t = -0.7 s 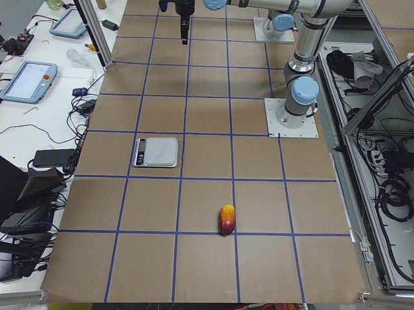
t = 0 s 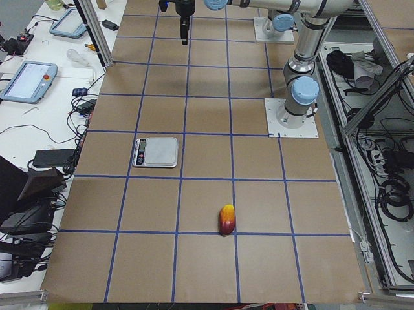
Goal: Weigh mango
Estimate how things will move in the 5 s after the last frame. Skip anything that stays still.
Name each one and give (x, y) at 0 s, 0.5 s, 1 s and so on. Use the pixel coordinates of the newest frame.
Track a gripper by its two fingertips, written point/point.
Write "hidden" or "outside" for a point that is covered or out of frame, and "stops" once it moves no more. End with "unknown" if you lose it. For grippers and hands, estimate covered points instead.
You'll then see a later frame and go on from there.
black two-finger gripper: (185, 45)/(185, 36) (185, 56)/(190, 44) (187, 76)/(197, 63) (192, 117)/(209, 104) (198, 157)/(220, 146) (203, 192)/(228, 187) (209, 212)/(235, 210) (214, 217)/(239, 217) (216, 220)/(241, 220) (216, 221)/(239, 222) (216, 221)/(236, 222)

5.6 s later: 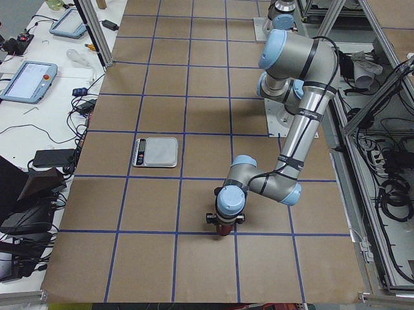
red and yellow mango: (224, 221) (196, 192) (168, 163) (157, 149) (156, 146) stops
black two-finger gripper: (217, 222)/(233, 222) (189, 193)/(204, 193) (160, 164)/(175, 164) (150, 150)/(165, 150) (148, 147)/(163, 147) (146, 148)/(164, 148) (149, 140)/(169, 139) (161, 119)/(181, 113) (173, 97)/(193, 88) (182, 75)/(197, 63) (187, 63)/(195, 51)

